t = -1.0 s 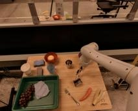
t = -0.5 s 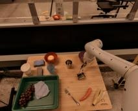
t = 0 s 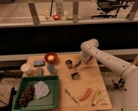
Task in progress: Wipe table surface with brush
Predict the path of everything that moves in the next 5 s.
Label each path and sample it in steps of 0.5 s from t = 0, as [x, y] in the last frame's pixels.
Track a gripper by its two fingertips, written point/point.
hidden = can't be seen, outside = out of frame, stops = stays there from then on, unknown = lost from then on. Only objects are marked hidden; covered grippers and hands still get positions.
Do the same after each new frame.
black-handled brush: [76, 71] [77, 77] [77, 74] [78, 72] [75, 75] [77, 79] stops
robot's right gripper: [80, 62]/[79, 61] [79, 67]/[79, 67] [85, 68]/[85, 67] [83, 63]/[83, 62] [77, 65]/[76, 64] [79, 69]/[79, 69] [80, 70]/[80, 70] stops

